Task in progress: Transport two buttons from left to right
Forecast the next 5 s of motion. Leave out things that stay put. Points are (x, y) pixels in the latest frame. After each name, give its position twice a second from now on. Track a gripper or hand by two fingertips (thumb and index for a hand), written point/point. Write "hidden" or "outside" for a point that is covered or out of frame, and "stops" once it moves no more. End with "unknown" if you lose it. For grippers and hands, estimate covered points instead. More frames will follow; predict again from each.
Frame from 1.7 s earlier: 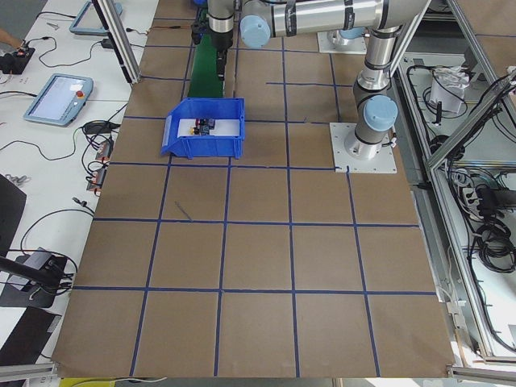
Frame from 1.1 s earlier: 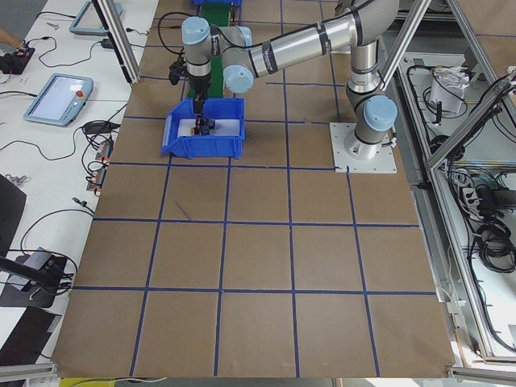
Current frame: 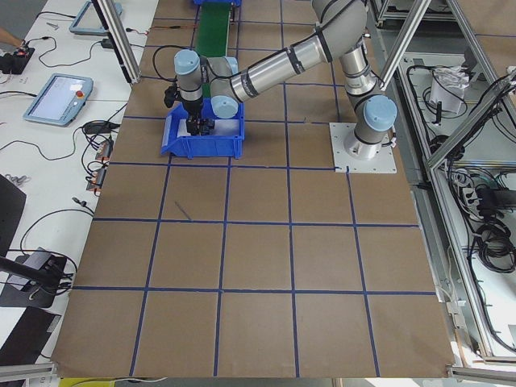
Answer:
yellow push button: (200, 131) (200, 131) (200, 131) (200, 131) (199, 123) (198, 109) (199, 98) (200, 89) (202, 80) stops
human hand: (23, 44)/(23, 49) (24, 43)/(25, 48) (31, 35)/(32, 41) (42, 22)/(44, 29) (49, 17)/(52, 23) (52, 16)/(56, 23) stops
robot's left gripper: (194, 135)/(198, 119) (194, 139)/(198, 123) (193, 139)/(198, 124) (194, 138)/(197, 128) (190, 131)/(192, 126) (188, 115)/(190, 110) (194, 90)/(195, 85) (195, 75)/(196, 70) (197, 81)/(198, 77) (194, 83)/(197, 70) (180, 95)/(184, 79)

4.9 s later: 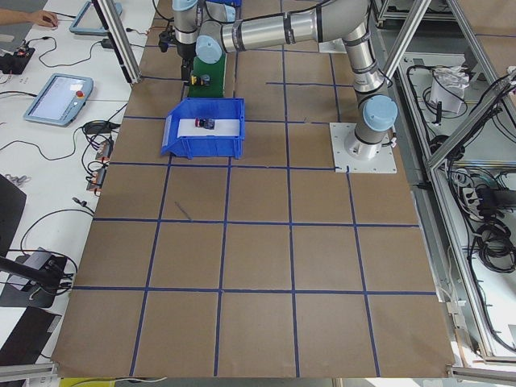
yellow push button: (201, 80) hidden hidden hidden hidden hidden hidden hidden (204, 63) stops
robot's left gripper: (184, 89)/(187, 74) (177, 108)/(182, 93) (183, 118)/(189, 104) (188, 128)/(194, 115) (194, 130)/(199, 117) (197, 130)/(202, 118) (198, 132)/(203, 120) (198, 133)/(203, 121) (195, 131)/(200, 119) stops

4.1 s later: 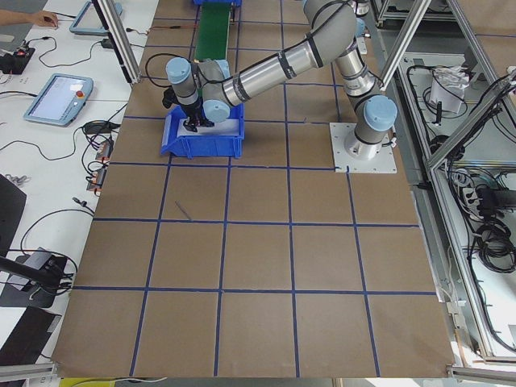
yellow push button: (204, 63) (204, 61) (204, 59) (204, 58) (205, 56) (205, 55) (205, 52) (205, 50) (205, 49) stops
robot's left gripper: (195, 131)/(200, 119) (195, 131)/(200, 119) (194, 130)/(199, 118) (195, 129)/(199, 120) (196, 128)/(198, 122) (195, 126)/(197, 122) (195, 125)/(196, 123) (194, 127)/(197, 121) (191, 127)/(196, 121) (188, 125)/(196, 121) (187, 124)/(196, 120)
robot's right gripper: outside outside outside outside outside outside outside outside outside (223, 12)/(220, 1) (212, 33)/(209, 22)

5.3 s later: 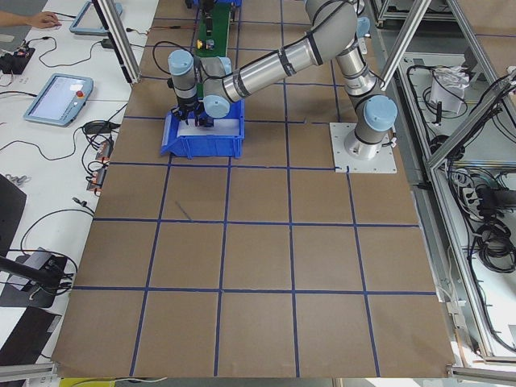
yellow push button: (206, 44) (206, 43) (206, 41) (206, 34) (206, 18) (206, 5) hidden hidden hidden hidden hidden
red push button: (205, 123) (205, 123) (205, 123) (204, 121) (203, 119) (201, 115) (197, 109) (194, 102) (191, 93) (191, 80) (193, 84)
robot's left gripper: (187, 123)/(196, 120) (188, 120)/(197, 117) (190, 120)/(199, 117) (192, 123)/(201, 120) (194, 122)/(199, 120) (194, 122)/(195, 121) (191, 120)/(192, 119) (186, 111)/(188, 110) (183, 99)/(185, 99) (183, 87)/(184, 86) (187, 90)/(188, 89)
robot's right gripper: (207, 38)/(205, 26) (207, 42)/(204, 30) (208, 44)/(206, 34) (209, 43)/(208, 37) (207, 33)/(206, 28) (208, 7)/(207, 3) outside outside outside outside outside

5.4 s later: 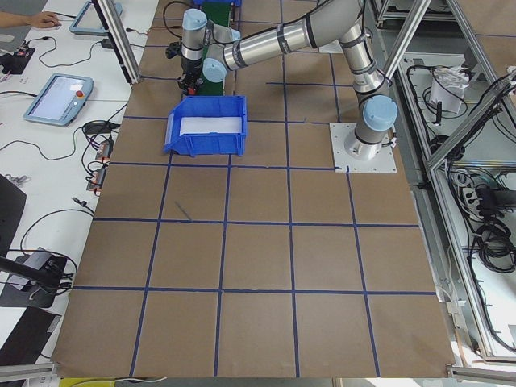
robot's left gripper: (186, 94)/(191, 90) (183, 94)/(195, 83) (179, 105)/(190, 92) (181, 120)/(191, 106) (184, 129)/(192, 114) (189, 131)/(194, 116) (197, 135)/(200, 119) (200, 135)/(202, 119) (202, 136)/(203, 119) (202, 140)/(204, 124) (202, 140)/(205, 123)
robot's right gripper: outside outside outside outside outside outside outside outside outside outside (207, 3)/outside

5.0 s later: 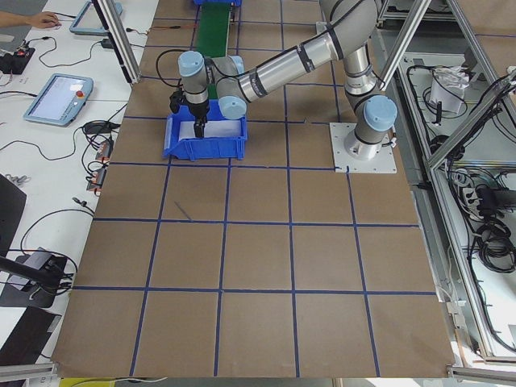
robot's left gripper: (202, 140)/(205, 123) (201, 139)/(205, 123) (197, 140)/(203, 124) (196, 140)/(202, 123) (198, 136)/(202, 119) (204, 136)/(206, 120) (211, 136)/(211, 119) (217, 136)/(217, 119) (219, 141)/(218, 124) (217, 140)/(216, 123) (204, 128)/(205, 111)
robot's right gripper: (207, 3)/outside (206, 22)/(200, 17) (208, 41)/(201, 36) (211, 47)/(204, 43) (212, 53)/(205, 48) (211, 55)/(203, 50) (208, 53)/(200, 48) (207, 51)/(199, 46) stops

